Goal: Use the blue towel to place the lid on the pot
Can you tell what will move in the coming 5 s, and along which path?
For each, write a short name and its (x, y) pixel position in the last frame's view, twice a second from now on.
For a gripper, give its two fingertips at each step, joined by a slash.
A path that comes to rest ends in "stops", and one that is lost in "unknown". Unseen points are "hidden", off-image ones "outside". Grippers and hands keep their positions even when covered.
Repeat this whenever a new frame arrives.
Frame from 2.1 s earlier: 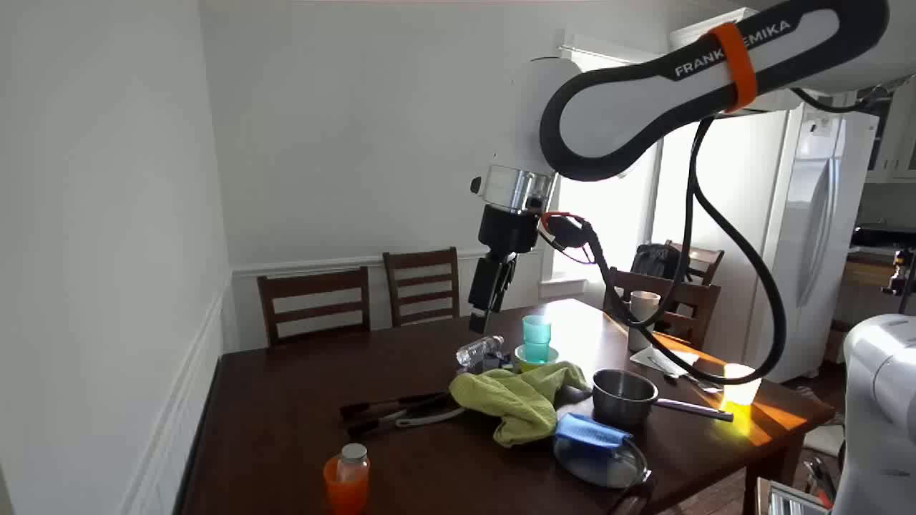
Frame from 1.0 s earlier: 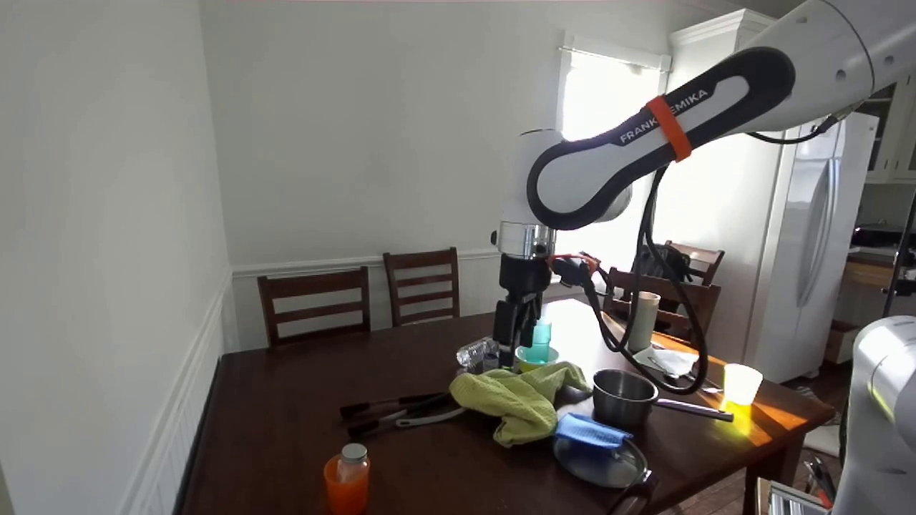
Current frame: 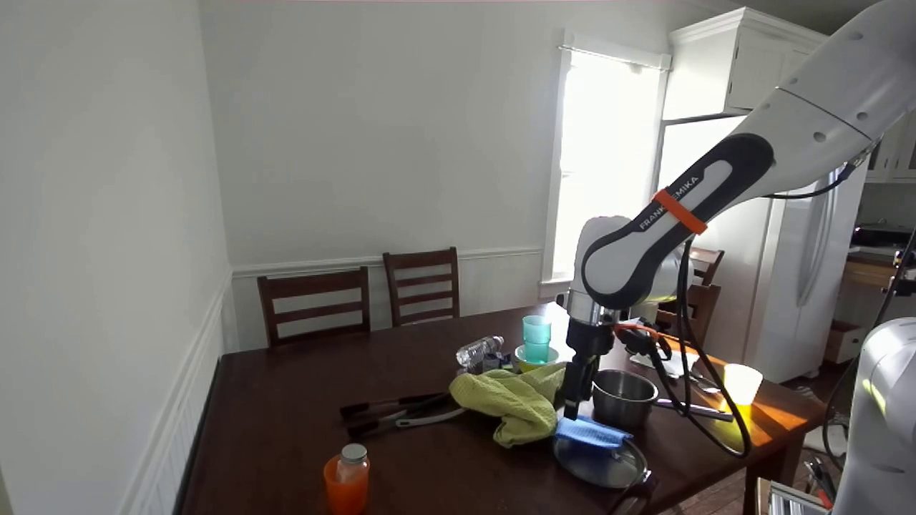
gripper: (582, 398)/(569, 416) (589, 402)/(575, 420) (609, 410)/(597, 429) (610, 416)/(599, 437) (607, 429)/(597, 452) (606, 442)/(599, 460) (605, 436)/(595, 459) (596, 421)/(586, 442) (601, 411)/(591, 429) (605, 415)/(596, 431) (607, 425)/(600, 442)

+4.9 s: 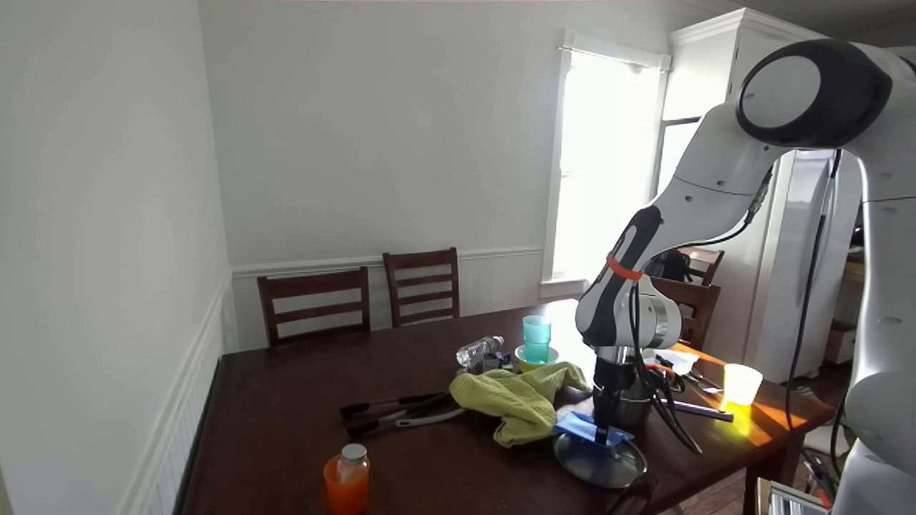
blue towel: (593, 429) (593, 428) (593, 428) (593, 430) (593, 430) (593, 428) (593, 428) (593, 433) (595, 429) (597, 416) (599, 403)
round pot lid: (601, 458) (601, 458) (601, 458) (601, 458) (601, 458) (601, 458) (601, 458) (601, 458) (602, 449) (603, 434) (604, 418)
gripper: (608, 425)/(600, 442) (602, 420)/(595, 436) (604, 415)/(597, 430) (607, 426)/(600, 441) (605, 430)/(599, 446) (603, 426)/(596, 442) (603, 421)/(596, 436) (600, 432)/(595, 446) (598, 443)/(596, 449) (597, 441)/(596, 443) (603, 413)/(602, 415)

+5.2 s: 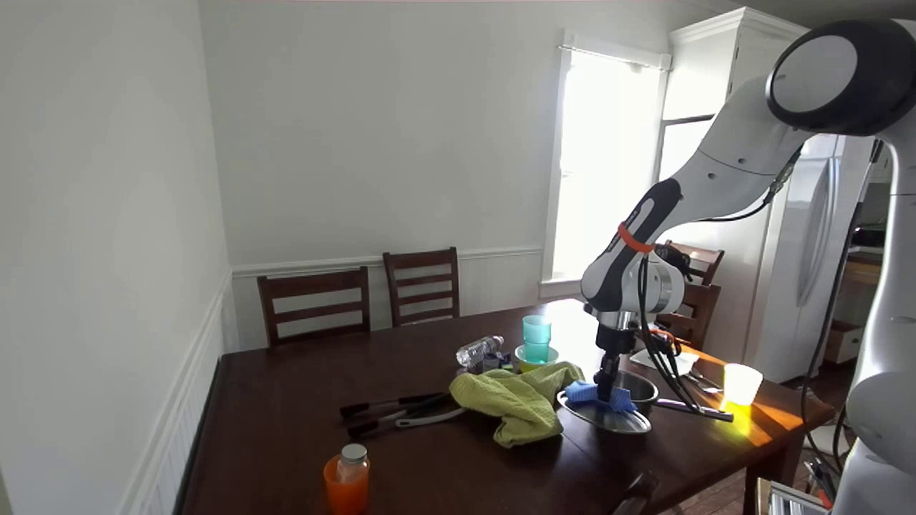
blue towel: (600, 398) (605, 385) (597, 387) (607, 377) (623, 365) (629, 365) (630, 369) (625, 368) stops
round pot lid: (604, 412) (607, 397) (601, 400) (610, 387) (628, 381) stops
gripper: (604, 401)/(603, 403) (608, 387)/(607, 388) (600, 392)/(599, 393) (610, 378)/(609, 380) (625, 365)/(624, 367) (636, 369)/(635, 371) (637, 371)/(635, 373) (629, 371)/(627, 373) (629, 368)/(623, 375) (629, 363)/(620, 376) (627, 360)/(617, 374)

